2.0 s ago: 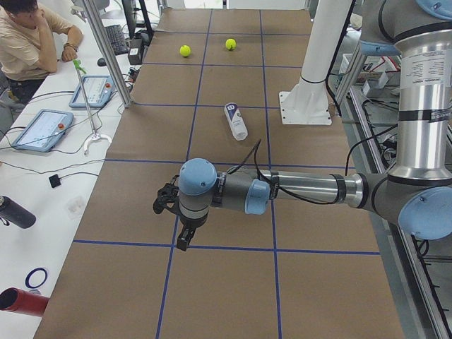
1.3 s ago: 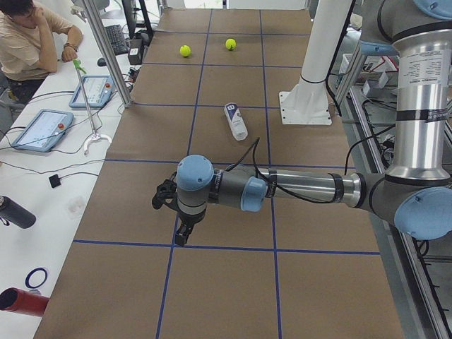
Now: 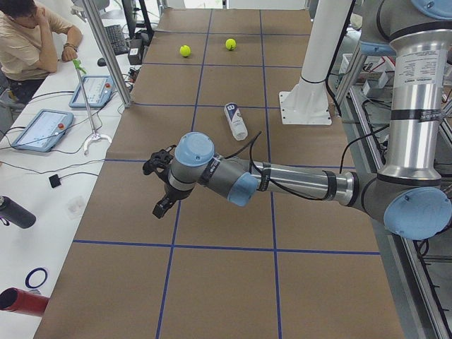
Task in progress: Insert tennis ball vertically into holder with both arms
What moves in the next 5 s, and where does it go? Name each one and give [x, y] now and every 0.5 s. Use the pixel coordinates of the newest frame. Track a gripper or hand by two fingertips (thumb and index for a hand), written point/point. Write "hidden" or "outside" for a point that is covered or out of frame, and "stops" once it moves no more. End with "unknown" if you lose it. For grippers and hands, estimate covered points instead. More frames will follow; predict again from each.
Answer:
robot's left gripper: [161, 214]/[179, 195] [154, 202]/[174, 186] [146, 174]/[168, 162] [151, 150]/[172, 140] [168, 124]/[187, 116] [188, 108]/[206, 102] [205, 104]/[222, 99] [216, 105]/[232, 100] [222, 104]/[238, 101] [225, 106]/[240, 103] [224, 107]/[240, 105]

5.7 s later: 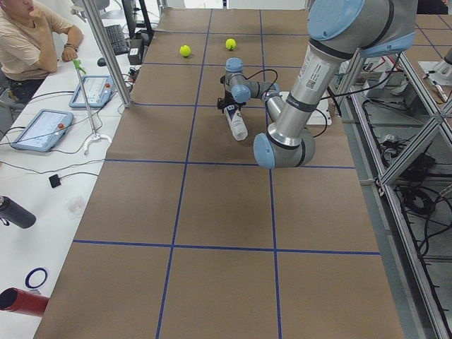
clear tennis ball can: [236, 121] [236, 121] [236, 121] [236, 121] [236, 121] [234, 108] [232, 92] [231, 80] [229, 70] [224, 76] [220, 82]
human hand on the left: [30, 14]/[30, 7] [30, 14]/[30, 7] [30, 14]/[30, 7] [30, 14]/[30, 7] [30, 14]/[30, 7] [32, 14]/[31, 7] [33, 13]/[32, 6] [27, 11]/[28, 4] [16, 9]/[19, 2] outside outside
human hand on the right: [63, 57]/[66, 61] [63, 57]/[66, 61] [63, 57]/[66, 61] [63, 57]/[66, 61] [63, 57]/[66, 61] [63, 57]/[66, 61] [63, 57]/[66, 61] [62, 57]/[66, 61] [62, 57]/[65, 61] [57, 56]/[61, 60] [53, 56]/[58, 59]
robot's left gripper: [224, 113]/[239, 111] [224, 113]/[239, 111] [224, 113]/[239, 111] [224, 112]/[238, 110] [224, 111]/[237, 109] [224, 103]/[237, 101] [220, 79]/[233, 78] [222, 55]/[236, 52] [221, 47]/[235, 45] [215, 51]/[229, 49] [212, 61]/[225, 59]
robot's right gripper: [227, 7]/[228, 1] [227, 7]/[228, 1] [227, 7]/[228, 2] [227, 8]/[228, 2] [227, 8]/[228, 2] [227, 8]/[228, 2] [227, 8]/[228, 2] [226, 8]/[228, 2] [225, 7]/[225, 1] [221, 4]/outside [219, 4]/outside

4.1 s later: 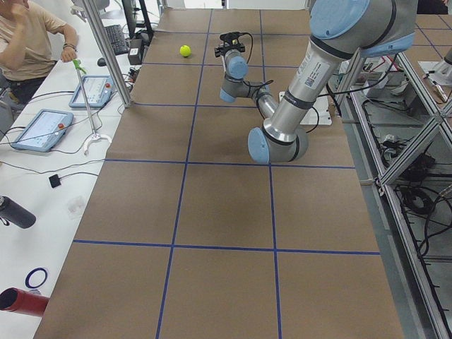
clear tennis ball can: [229, 69] [224, 76] [220, 82] [220, 84] [220, 84] [220, 84] [220, 84] [221, 84] [222, 85] stops
yellow tennis ball: hidden hidden [230, 45] [230, 45] [230, 45] [230, 45] [230, 45] [230, 45] [228, 42] [222, 37] [215, 32]
human hand on the left: [14, 8]/[18, 1] outside outside outside outside [17, 78]/[22, 85] [17, 78]/[22, 84] [16, 77]/[21, 82] [9, 80]/[14, 84] [2, 85]/[5, 89] outside
human hand on the right: [61, 57]/[65, 61] [56, 56]/[61, 59] [54, 56]/[58, 59] [55, 59]/[58, 61] [52, 58]/[56, 60] [48, 57]/[54, 60] [40, 59]/[46, 62] [32, 61]/[39, 63] [26, 61]/[33, 63] [20, 61]/[27, 64] outside
robot's left gripper: [220, 47]/[234, 44] [214, 52]/[228, 50] [212, 62]/[225, 60] [212, 63]/[225, 60] [212, 63]/[225, 60] [212, 63]/[225, 61] [212, 63]/[225, 61] [212, 63]/[225, 61] [214, 63]/[227, 61] [216, 67]/[229, 64] [218, 70]/[231, 67]
robot's right gripper: [225, 7]/[225, 1] [221, 4]/outside [219, 4]/outside [224, 16]/[223, 10] [230, 33]/[229, 27] [231, 41]/[230, 35] [233, 46]/[232, 39] [233, 48]/[232, 43] [232, 47]/[231, 42] [224, 39]/[223, 36] [216, 30]/[215, 28]

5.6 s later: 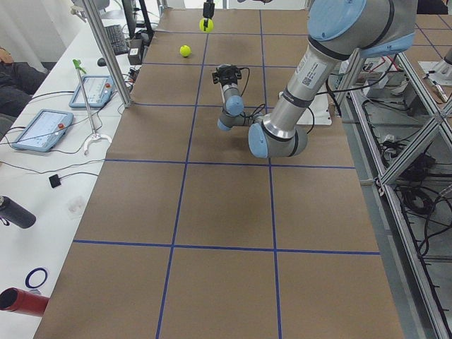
yellow tennis ball: [206, 25] [213, 42] [219, 53] [222, 60] [224, 64] hidden hidden hidden hidden hidden hidden
robot's left gripper: [218, 69]/[231, 67] [218, 68]/[231, 66] [218, 68]/[232, 65] [218, 68]/[232, 66] [218, 68]/[232, 66] [218, 68]/[232, 66] [218, 68]/[232, 66] [218, 68]/[233, 66] [219, 67]/[235, 64] [222, 63]/[238, 60] [222, 63]/[238, 59]
robot's right gripper: [207, 28]/[210, 27] [213, 45]/[216, 44] [220, 58]/[223, 55] [223, 63]/[226, 59] [224, 64]/[229, 59] [225, 63]/[230, 58] [225, 62]/[229, 58] [224, 61]/[228, 57] [223, 61]/[228, 56] [221, 59]/[226, 54] [214, 47]/[218, 42]

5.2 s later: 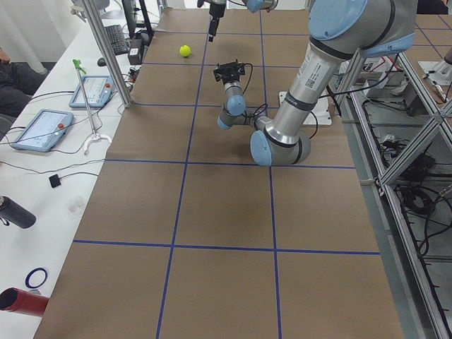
yellow tennis ball: [185, 51] [185, 51] [185, 51] [185, 51] [185, 51] [185, 51] [185, 50] [182, 43] [194, 42] [207, 40] [217, 46]
robot's left gripper: [219, 65]/[236, 61] [211, 75]/[228, 70] [207, 83]/[224, 78] [207, 83]/[224, 79] [208, 84]/[225, 79] [208, 84]/[225, 79] [208, 84]/[225, 79] [208, 85]/[225, 81] [209, 91]/[226, 86] stops
robot's right gripper: [211, 42]/[214, 37] [201, 32]/[202, 25] [191, 35]/[191, 27] [185, 41]/[185, 34] [183, 46]/[184, 39] [186, 52]/[186, 45] [187, 55]/[187, 49] [184, 47]/[184, 42] [191, 34]/[192, 29] [209, 45]/[211, 41] [228, 55]/[231, 52]

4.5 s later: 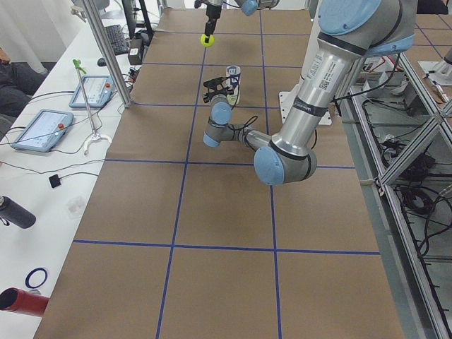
yellow tennis ball: [207, 40] [216, 46] [226, 52] [233, 59] [232, 71] [232, 84] [232, 88] stops
robot's left gripper: [209, 92]/[226, 87] [210, 91]/[227, 86] [210, 92]/[227, 87] [210, 92]/[227, 87] [210, 92]/[227, 87] [210, 92]/[227, 87] [209, 93]/[226, 88] [195, 102]/[212, 95] [171, 116]/[188, 105] [148, 142]/[163, 126] [146, 174]/[159, 154]
robot's right gripper: [208, 44]/[211, 41] [227, 55]/[230, 52] [235, 59]/[238, 56] [232, 61]/[235, 57] [231, 62]/[235, 58] [231, 61]/[236, 56] [224, 54]/[228, 48] [204, 34]/[207, 27] [195, 19]/[196, 11] [198, 13]/[197, 6] [204, 9]/[203, 2]

